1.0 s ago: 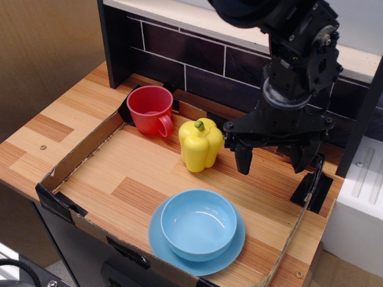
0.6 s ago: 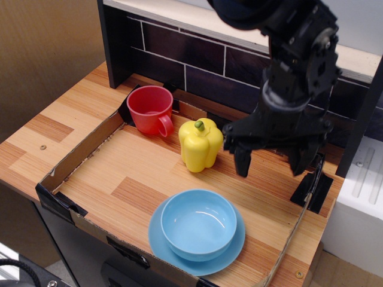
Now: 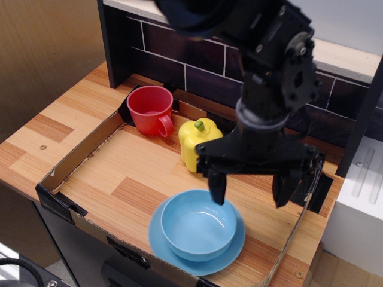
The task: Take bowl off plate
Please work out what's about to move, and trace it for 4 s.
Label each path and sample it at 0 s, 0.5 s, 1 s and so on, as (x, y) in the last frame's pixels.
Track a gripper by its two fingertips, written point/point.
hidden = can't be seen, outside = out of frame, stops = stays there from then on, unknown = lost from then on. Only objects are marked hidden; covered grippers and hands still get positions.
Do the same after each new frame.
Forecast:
light blue bowl: (199, 225) (199, 225) (199, 225) (194, 219) (185, 209) (125, 170) (105, 165) (114, 172) (116, 173)
black robot gripper: (218, 204)/(279, 206) (206, 222)/(265, 230) (203, 234)/(257, 245) (214, 230)/(244, 237) (212, 216)/(226, 219) (148, 176)/(160, 180) (125, 170)/(136, 175) (126, 166)/(158, 172) (115, 150)/(169, 155)

